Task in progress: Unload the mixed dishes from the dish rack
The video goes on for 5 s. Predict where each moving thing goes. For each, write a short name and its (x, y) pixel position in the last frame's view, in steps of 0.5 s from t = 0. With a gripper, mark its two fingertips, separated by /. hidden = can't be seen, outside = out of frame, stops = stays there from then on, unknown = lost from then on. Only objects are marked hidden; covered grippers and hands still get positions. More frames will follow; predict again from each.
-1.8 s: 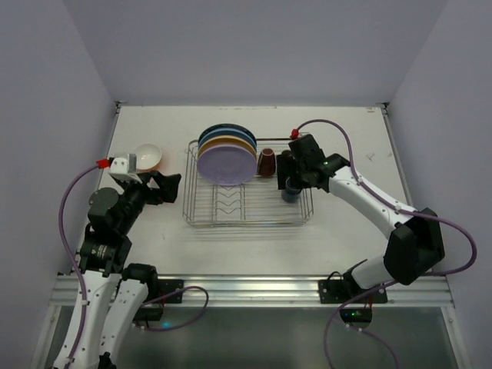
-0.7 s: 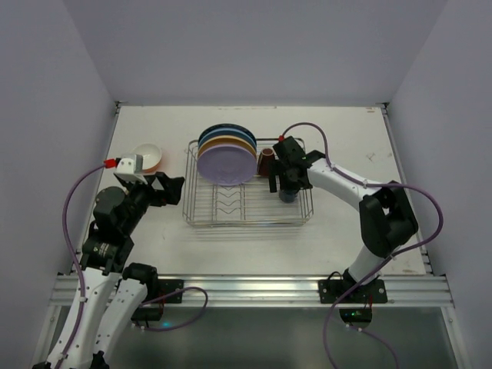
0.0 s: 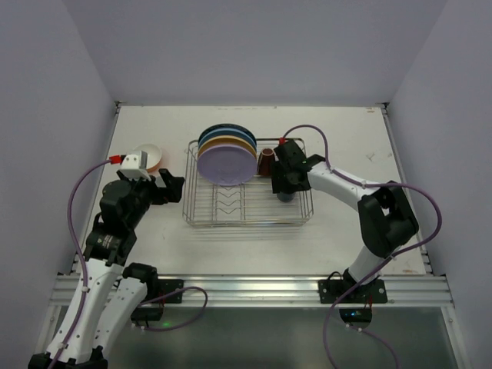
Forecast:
blue mug: (286, 191) (286, 187) (288, 181) (288, 180) (284, 182) (280, 183) (278, 183) (267, 178) (244, 165) hidden hidden
robot's left gripper: (156, 177)/(183, 178) (159, 179)/(186, 179) (154, 168)/(181, 168) (191, 150)/(213, 160) (239, 163)/(247, 196) (267, 180)/(270, 214) (279, 198)/(279, 203) (275, 192)/(276, 195) (217, 156)/(219, 157) (136, 170)/(139, 169) (144, 202)/(147, 201)
robot's right gripper: (277, 190)/(295, 189) (279, 186)/(298, 184) (281, 179)/(299, 177) (276, 179)/(288, 176) (277, 182)/(280, 180) (275, 181)/(275, 180) (271, 184)/(270, 183) (272, 182)/(274, 180) (299, 166)/(321, 168) (312, 165)/(339, 168) (314, 170)/(342, 171)

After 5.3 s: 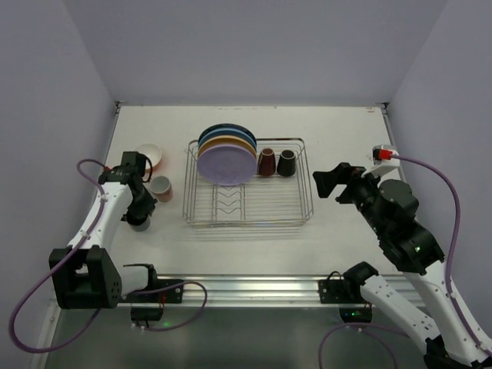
blue mug: (139, 220) (131, 225) (128, 222) stops
black mug: (286, 163) (286, 163) (286, 163) (286, 163) (286, 163) (286, 163) (286, 163) (286, 163) (286, 162) (289, 157) (292, 150)
robot's left gripper: (146, 216)/(148, 215) (139, 222)/(141, 220) (131, 219)/(140, 211) (112, 206)/(134, 186) (113, 179)/(138, 164) (127, 185)/(154, 175) (128, 183)/(156, 174) (129, 183)/(157, 174) (130, 184)/(157, 174) (130, 184)/(157, 175) (134, 183)/(162, 175)
robot's right gripper: (315, 172)/(343, 173) (315, 173)/(342, 173) (313, 175)/(339, 174) (305, 177)/(331, 174) (287, 173)/(313, 172) (276, 151)/(297, 151) (281, 155)/(300, 154) (279, 159)/(296, 158) (278, 160)/(296, 159) (282, 160)/(298, 159) (287, 143)/(305, 143)

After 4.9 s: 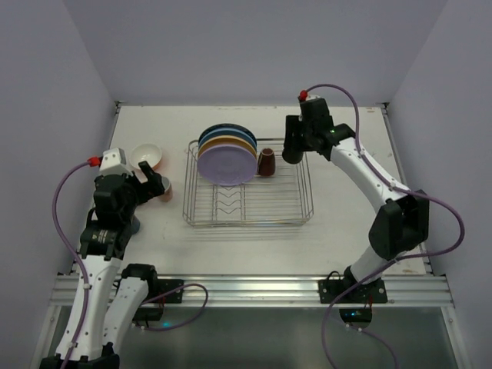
black mug: (293, 149) (286, 161) (282, 160) (280, 159) (260, 161) hidden (152, 212) (156, 215) stops
robot's left gripper: (131, 184)/(159, 175) (210, 155)/(220, 167) (265, 158)/(271, 180) (281, 171)/(282, 172) (263, 168)/(263, 168) (170, 194)/(170, 194) (161, 211)/(161, 211) (165, 214)/(166, 213) (163, 215)/(167, 215) (145, 192)/(169, 186) (142, 184)/(170, 182)
robot's right gripper: (287, 144)/(304, 144) (283, 154)/(292, 155) (285, 151)/(283, 156) (282, 153)/(279, 158) (282, 155)/(282, 161) (300, 153)/(321, 157) (302, 163)/(326, 164) (304, 168)/(329, 170) (304, 168)/(329, 170) (300, 170)/(324, 170) (279, 167)/(302, 167)

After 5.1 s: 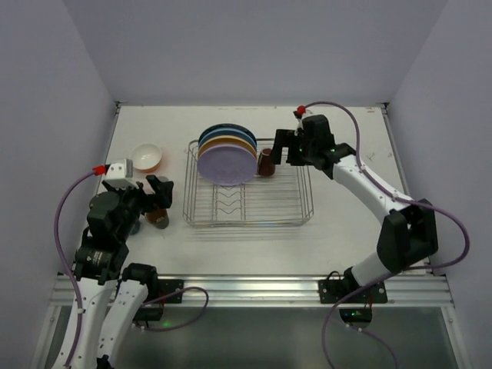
brown striped mug: (266, 162) (266, 162) (266, 162) (270, 163) (277, 167) (286, 162) (293, 173) (286, 178) (287, 176) hidden hidden
robot's left gripper: (143, 183)/(171, 181) (148, 180)/(176, 180) (150, 181)/(178, 180) (150, 181)/(178, 180) (156, 180)/(183, 181) (239, 181)/(252, 199) (280, 179)/(287, 211) (285, 184)/(288, 196) (286, 189)/(287, 190) (217, 187)/(218, 187) (165, 213)/(166, 213)
robot's right gripper: (270, 158)/(293, 158) (258, 148)/(280, 147) (259, 160)/(277, 159) (263, 161)/(279, 160) (271, 165)/(288, 164) (280, 155)/(294, 157) (291, 168)/(292, 170) (288, 176)/(286, 176) (287, 177)/(284, 176) (300, 171)/(323, 170) (306, 179)/(332, 175)

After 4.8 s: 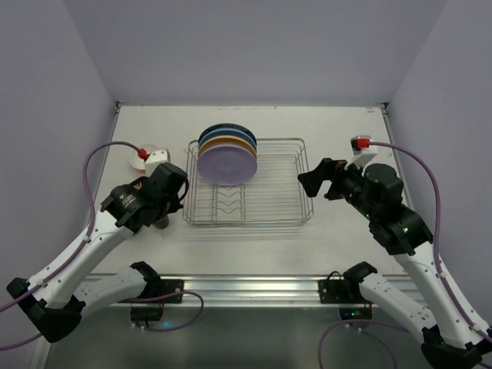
brown striped mug: hidden (154, 229) (157, 232) (145, 238) stops
robot's left gripper: (171, 200)/(173, 200) (167, 227)/(168, 227) (168, 229)/(169, 229) (153, 235)/(153, 234) (151, 238)/(156, 235) (140, 225)/(157, 212) (146, 180)/(172, 171) (203, 116)/(223, 128) (220, 128)/(237, 146) (221, 143)/(236, 158) (221, 143)/(236, 159)
robot's right gripper: (301, 175)/(326, 173) (304, 181)/(329, 177) (302, 185)/(326, 179) (303, 185)/(327, 179) (304, 185)/(327, 178) (303, 187)/(326, 179) (301, 188)/(325, 180) (311, 190)/(335, 181) (314, 195)/(339, 187) (314, 199)/(338, 189) (312, 203)/(335, 191)

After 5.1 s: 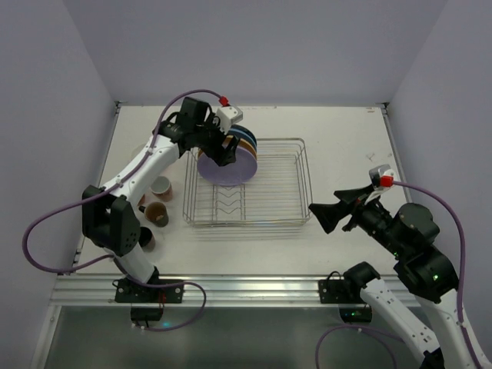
purple plate: (227, 165) (227, 166) (227, 166) (228, 166) (229, 166) (230, 165) (229, 157) (237, 148) (256, 161) (271, 178) (270, 181)
robot's left gripper: (221, 145)/(235, 160) (226, 144)/(236, 159) (231, 143)/(237, 154) (227, 143)/(231, 151) (228, 144)/(230, 148) (228, 143)/(229, 147) (224, 136)/(226, 140) (223, 124)/(225, 126) (239, 138)/(241, 139) (244, 171)/(246, 172) (243, 169)/(245, 170)
robot's right gripper: (311, 204)/(334, 191) (310, 204)/(333, 191) (310, 205)/(333, 191) (311, 206)/(334, 192) (312, 206)/(335, 192) (311, 206)/(334, 192) (311, 207)/(334, 192) (309, 206)/(331, 192) (298, 187)/(321, 182) (302, 174)/(315, 172) (300, 175)/(300, 175)

